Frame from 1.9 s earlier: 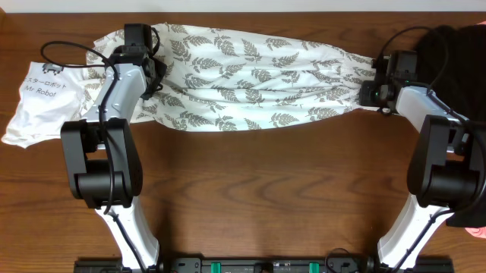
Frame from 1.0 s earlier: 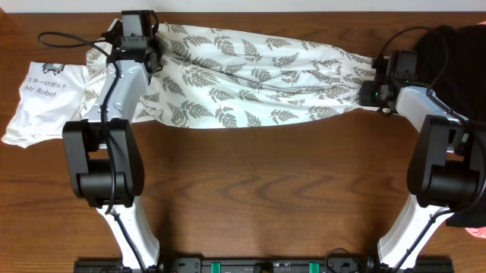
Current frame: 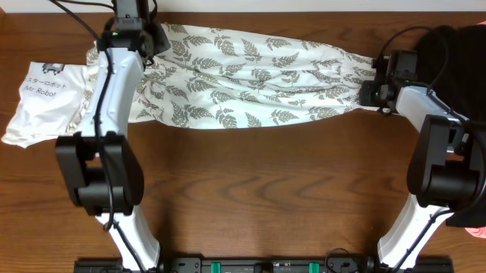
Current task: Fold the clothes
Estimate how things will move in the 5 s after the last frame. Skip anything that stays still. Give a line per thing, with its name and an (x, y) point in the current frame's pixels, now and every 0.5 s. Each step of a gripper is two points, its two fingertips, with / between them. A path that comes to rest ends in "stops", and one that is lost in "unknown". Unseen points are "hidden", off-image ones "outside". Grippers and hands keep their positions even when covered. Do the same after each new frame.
white fern-print dress: (232, 79) (230, 81) (230, 81) (230, 81) (230, 83) (231, 84) (231, 84) (231, 93) (231, 97) stops
robot's left gripper: (143, 44)/(156, 39) (139, 72)/(156, 67) (144, 89)/(163, 84) (150, 104)/(168, 99) (151, 128)/(168, 122) (154, 124)/(163, 120) (157, 90)/(166, 86) (159, 116)/(167, 114) (158, 130)/(166, 127) stops
robot's right gripper: (366, 96)/(371, 96) (365, 96)/(385, 98) (323, 96)/(338, 90) (322, 106)/(330, 102) (324, 116)/(332, 112) (324, 118)/(334, 114) (323, 118)/(334, 114) (323, 118)/(334, 114) (321, 108)/(333, 104) (322, 87)/(335, 84) (329, 105)/(333, 105)

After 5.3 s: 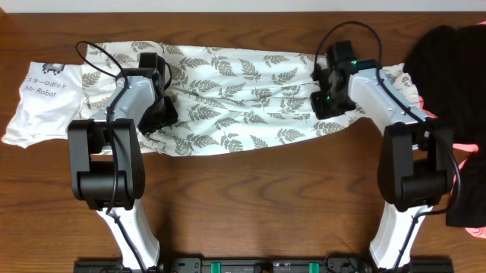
robot's left gripper: (152, 132)/(168, 126) (152, 132)/(168, 126) (152, 132)/(168, 126) (152, 132)/(168, 126) (143, 134)/(174, 122) (143, 134)/(174, 122) (143, 134)/(174, 122) (143, 134)/(174, 122) (141, 113)/(173, 101) (116, 36)/(150, 21) (73, 22)/(101, 3)
robot's right gripper: (320, 114)/(323, 113) (312, 114)/(313, 114) (307, 97)/(309, 96) (318, 98)/(324, 97) (347, 99)/(355, 101) (343, 100)/(351, 104) (339, 98)/(347, 102) (335, 78)/(347, 84) (342, 73)/(361, 77) (354, 89)/(374, 93) (351, 98)/(370, 102)

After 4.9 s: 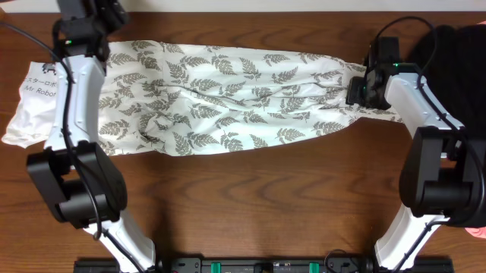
robot's left gripper: (80, 21)/(111, 3) (83, 56)/(105, 41) (98, 64)/(116, 52) (75, 18)/(97, 7) (104, 43)/(124, 36) (109, 56)/(129, 49) (117, 58)/(122, 56) (119, 57)/(120, 57) (108, 41)/(109, 41) (118, 60)/(118, 60) (105, 55)/(106, 55)

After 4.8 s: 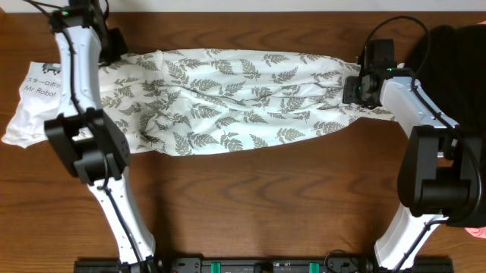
robot's left gripper: (113, 58)/(113, 57) (110, 67)/(110, 66) (109, 58)/(145, 53) (115, 56)/(149, 63) (124, 65)/(147, 71) (140, 71)/(141, 71) (135, 60)/(141, 62) (132, 51)/(152, 58) (125, 63)/(143, 70) (132, 74)/(139, 77) (133, 70)/(133, 71)
robot's right gripper: (347, 94)/(366, 96) (349, 88)/(368, 89) (350, 89)/(370, 90) (350, 90)/(370, 92) (350, 90)/(370, 92) (352, 72)/(376, 73) (352, 72)/(377, 73) (352, 75)/(376, 76) (351, 80)/(376, 80) stops

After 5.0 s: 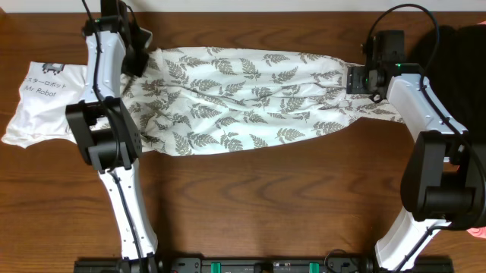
robot's left gripper: (133, 70)/(133, 71) (131, 77)/(132, 77) (143, 98)/(144, 98) (143, 102)/(144, 102) (147, 112)/(147, 112) (148, 114)/(148, 114) (149, 112)/(150, 112) stops
robot's right gripper: (351, 81)/(377, 81) (355, 76)/(380, 76) (357, 73)/(382, 72) (357, 73)/(382, 72) (356, 67)/(381, 65) (372, 46)/(408, 41) (339, 58)/(367, 44) (294, 49)/(316, 22) (290, 66)/(309, 41) (286, 71)/(304, 46) (294, 62)/(295, 60)

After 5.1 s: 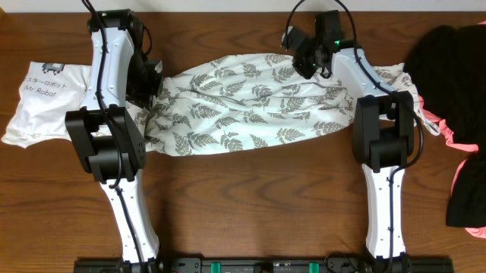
white fern-print dress: (245, 104) (249, 97) (246, 101) (245, 107) (245, 112) (245, 118) (245, 122) stops
robot's left gripper: (150, 109)/(151, 109) (151, 106)/(151, 106) (147, 93)/(148, 93) (141, 89)/(142, 89) (127, 97)/(128, 97) (132, 112)/(133, 112) (133, 115)/(134, 115) (136, 127)/(139, 127) (126, 130)/(146, 129) (141, 104)/(144, 103) (178, 119)/(178, 119)
robot's right gripper: (295, 61)/(295, 61) (297, 37)/(297, 37) (302, 56)/(302, 56) (309, 70)/(309, 70) (314, 86)/(314, 86) (316, 97)/(316, 97) (316, 124)/(316, 124) (312, 132)/(317, 129) (309, 133)/(321, 123) (302, 98)/(315, 88) (308, 100)/(308, 100)

